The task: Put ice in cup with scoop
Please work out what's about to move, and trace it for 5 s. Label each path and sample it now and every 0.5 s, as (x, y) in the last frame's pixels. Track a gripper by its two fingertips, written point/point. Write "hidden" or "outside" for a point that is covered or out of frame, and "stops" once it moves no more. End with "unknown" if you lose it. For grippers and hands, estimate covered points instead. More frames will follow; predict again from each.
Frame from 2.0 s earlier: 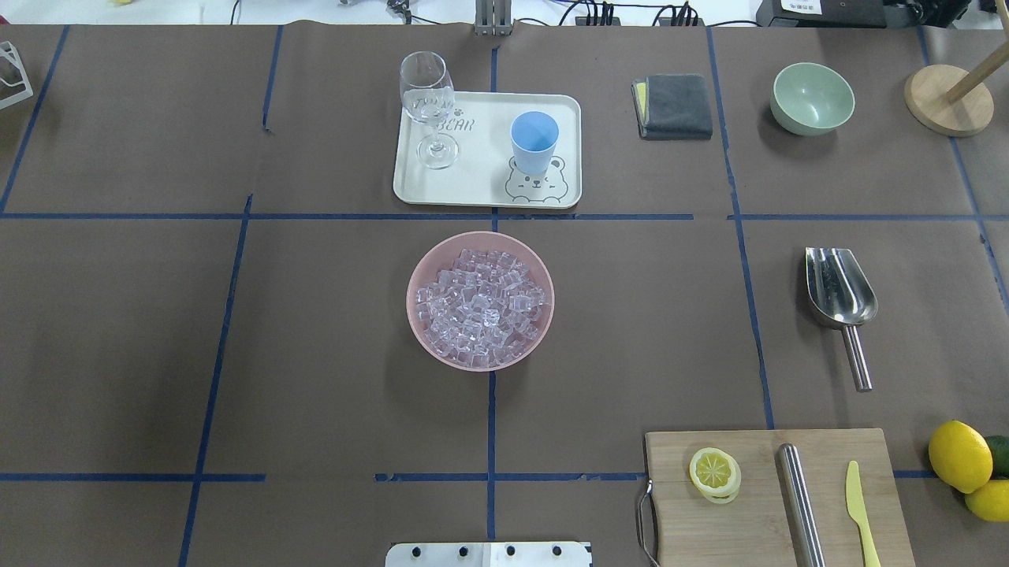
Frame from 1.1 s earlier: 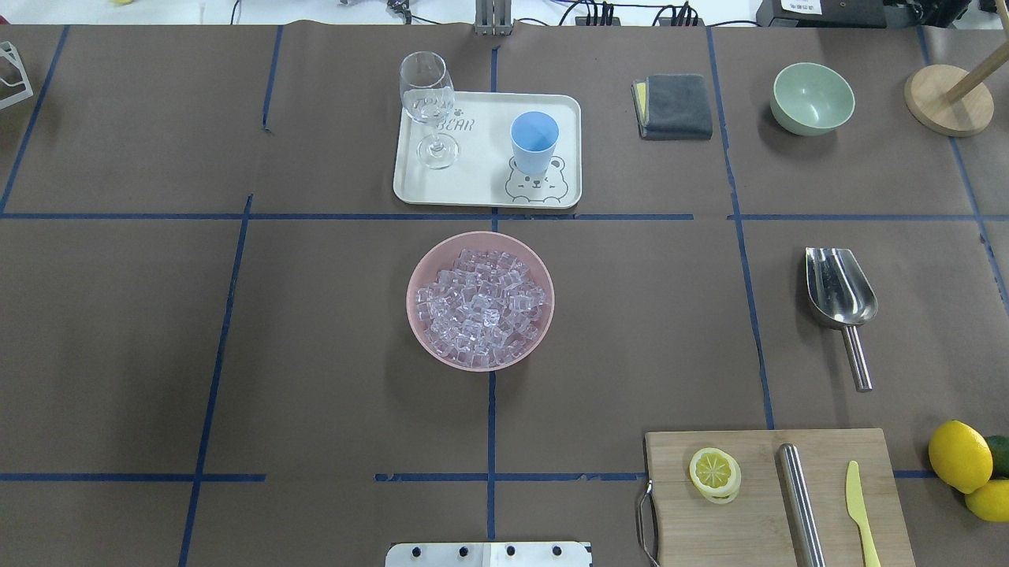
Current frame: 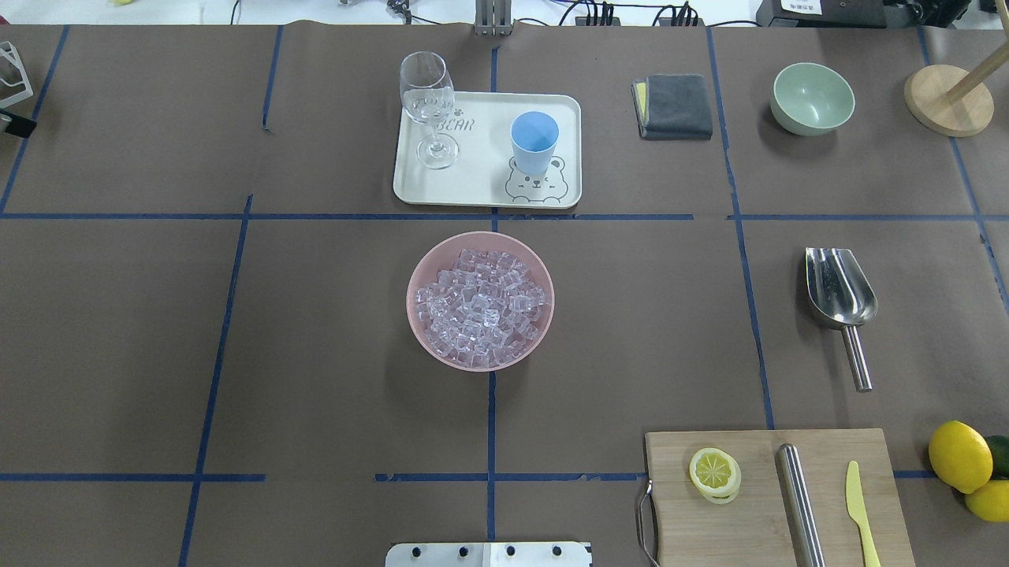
metal ice scoop: (842, 301) (842, 301) (842, 301) (842, 301) (842, 301) (843, 301) (848, 292) (856, 231) (834, 183) (798, 171) (761, 158)
robot's left gripper: outside/(27, 128) (39, 96)/(67, 143) (48, 89)/(74, 140) (64, 98)/(88, 149) (65, 98)/(89, 149) (64, 98)/(88, 150) (66, 98)/(90, 150) (151, 144)/(166, 197) (278, 176)/(286, 234) (296, 184)/(306, 242) (311, 206)/(321, 262)
robot's right gripper: outside (925, 247)/(982, 253) (839, 308)/(897, 319) (815, 343)/(874, 354) (811, 358)/(868, 367) (822, 364)/(848, 368) (834, 353)/(848, 355) (839, 304)/(852, 306) (817, 256)/(830, 256) (793, 195)/(807, 195) (772, 174)/(785, 168)

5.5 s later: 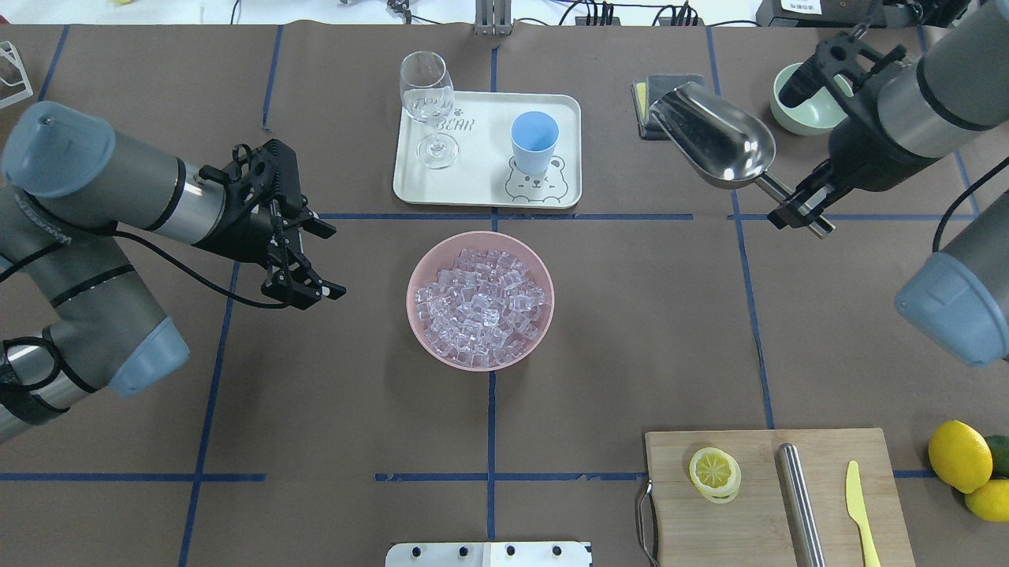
metal ice scoop: (725, 146) (686, 197) (667, 219) (651, 232) (633, 250) (621, 264) (607, 273) (580, 283) (574, 289) stops
robot's left gripper: (335, 238)/(343, 292) (372, 269)/(382, 325) (388, 286)/(394, 343) (404, 284)/(404, 340) (406, 283)/(406, 339) (407, 282)/(406, 338) (408, 282)/(407, 338) (411, 281)/(410, 338) stops
robot's right gripper: (770, 223)/(780, 213) (738, 259)/(745, 247) (745, 260)/(750, 245) (728, 268)/(733, 253) (712, 285)/(717, 270) (704, 280)/(706, 263) (679, 275)/(680, 259) (657, 279)/(657, 263) (656, 289)/(656, 273) stops

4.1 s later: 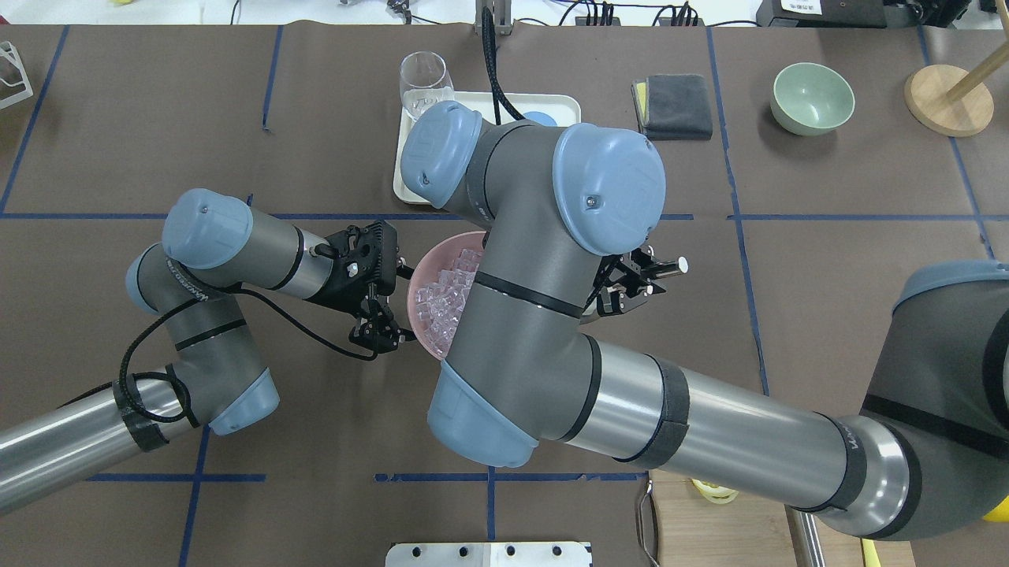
metal ice scoop: (574, 290) (575, 293) (575, 295) (563, 294) (555, 297) (548, 303) (543, 306) (536, 307) (530, 308) stops
robot's right gripper: (658, 290)/(658, 274) (666, 289)/(665, 273) (661, 288)/(660, 271) (647, 285)/(646, 269) (639, 289)/(639, 273) (629, 297)/(628, 281) (623, 299)/(623, 283) (616, 301)/(615, 286) (606, 300)/(605, 285) (598, 303)/(598, 289) (602, 307)/(601, 292)

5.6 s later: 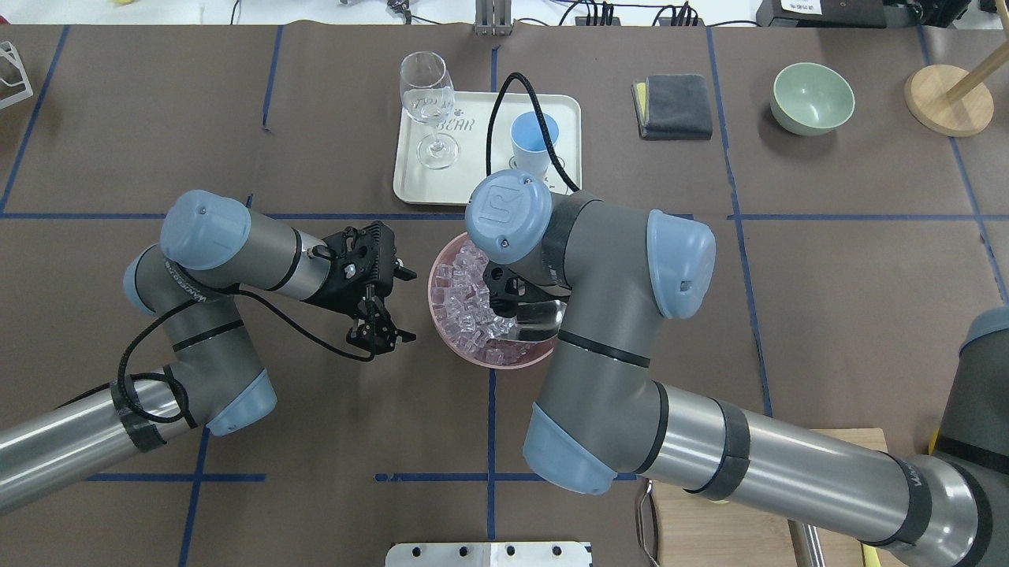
metal ice scoop: (534, 317) (529, 310) (522, 302) (525, 293) (528, 282) (538, 251) (550, 189) (587, 139) (619, 95) (614, 101) (610, 107)
pink bowl of ice cubes: (500, 299) (495, 291) (487, 287) stops
robot's right gripper: (613, 313)/(612, 299) (604, 312)/(604, 298) (594, 311)/(595, 297) (600, 311)/(601, 297) (600, 305)/(601, 291) (613, 278)/(616, 264) (647, 222)/(655, 209) (698, 182)/(708, 171) (658, 158)/(668, 148) (626, 168)/(636, 159) (633, 177)/(642, 168)

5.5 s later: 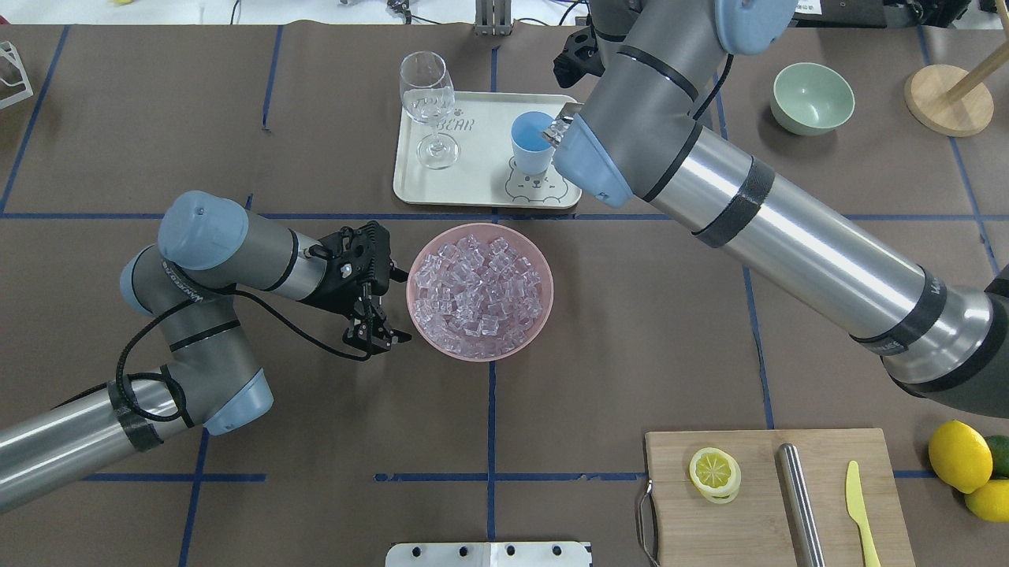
metal ice scoop: (605, 113) (596, 115) hidden hidden hidden (688, 145) (762, 130) (836, 116) (892, 109) (921, 114) (942, 132)
robot's left gripper: (407, 282)/(407, 338) (406, 283)/(406, 338) (406, 283)/(406, 338) (407, 282)/(407, 338) (406, 280)/(406, 336) (387, 260)/(387, 316) (291, 182)/(298, 241) (145, 85)/(182, 150) (47, 52)/(106, 114) (29, 68)/(88, 120) (3, 30)/(59, 86)
robot's right gripper: (649, 187)/(658, 177) (643, 183)/(653, 173) (642, 179)/(652, 169) (653, 171)/(662, 160) (666, 169)/(675, 157) (756, 196)/(764, 183) (804, 211)/(812, 200) (881, 197)/(891, 188) (942, 178)/(954, 170) (965, 188)/(979, 182) (980, 211)/(994, 205)

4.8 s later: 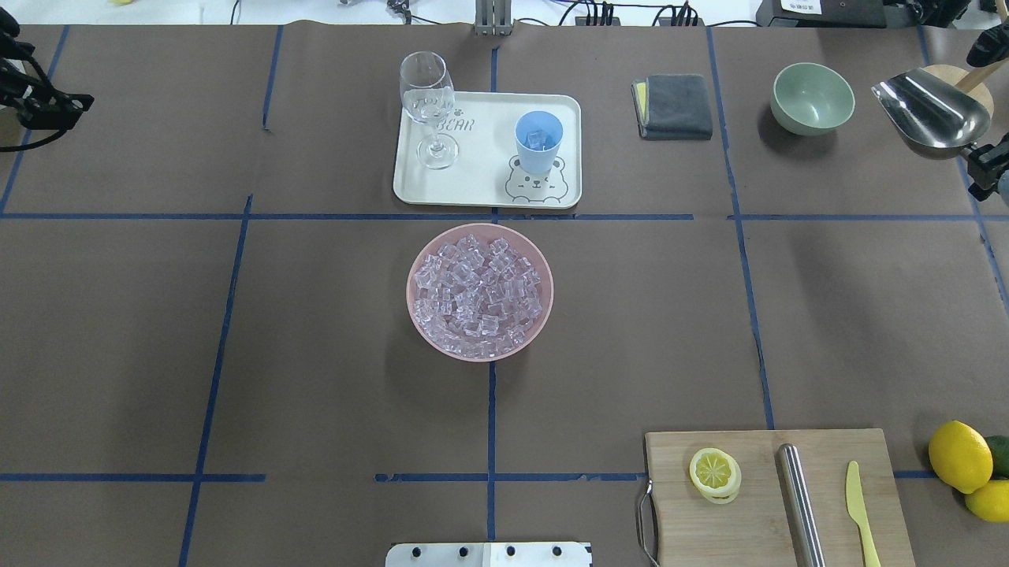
metal ice scoop: (938, 117) (947, 151) (941, 188) (891, 246) (886, 289) (880, 302) (872, 308) stops
robot's left gripper: (28, 53)/(82, 102) outside/(25, 98) outside outside outside outside/(0, 125) outside/(1, 123) outside/(1, 122) outside outside outside
robot's right gripper: (972, 199)/(986, 193) (987, 230)/(1000, 225) (944, 265)/(959, 262) (886, 316)/(901, 316) (885, 362)/(900, 362) (870, 377)/(884, 378) (859, 373)/(903, 376) (866, 342)/(931, 347) (967, 286)/outside outside outside

